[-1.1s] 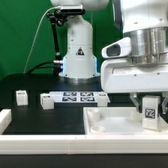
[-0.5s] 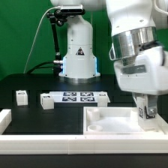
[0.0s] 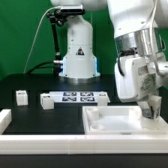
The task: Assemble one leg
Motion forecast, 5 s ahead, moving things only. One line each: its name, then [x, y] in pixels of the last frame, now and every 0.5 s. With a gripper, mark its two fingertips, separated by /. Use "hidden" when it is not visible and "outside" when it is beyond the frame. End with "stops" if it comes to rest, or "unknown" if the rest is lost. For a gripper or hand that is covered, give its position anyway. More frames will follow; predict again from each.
gripper: [154, 111]/[150, 115] [156, 111]/[149, 116] [154, 110]/[153, 118] [146, 109]/[166, 115] [136, 111]/[166, 112] [139, 112]/[160, 112] [141, 112]/[154, 112] [143, 110]/[149, 113] [150, 110]/[146, 114] [152, 110]/[146, 114] [151, 107]/[146, 116]

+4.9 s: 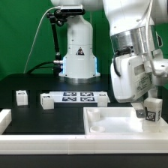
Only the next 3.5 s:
white table leg with tags: [152, 115] [152, 115] [152, 115] [152, 115] [152, 115] [151, 115] [150, 115] [147, 115]
white square tabletop: [125, 123] [125, 123] [125, 123] [125, 123] [125, 123] [125, 123] [124, 122] [122, 121]
gripper: [152, 108]/[145, 115] [143, 107]/[153, 115] [140, 106]/[166, 111] [136, 108]/[166, 110] [144, 109]/[158, 110] [148, 108]/[157, 112] [156, 109]/[156, 113] [152, 109]/[149, 113]

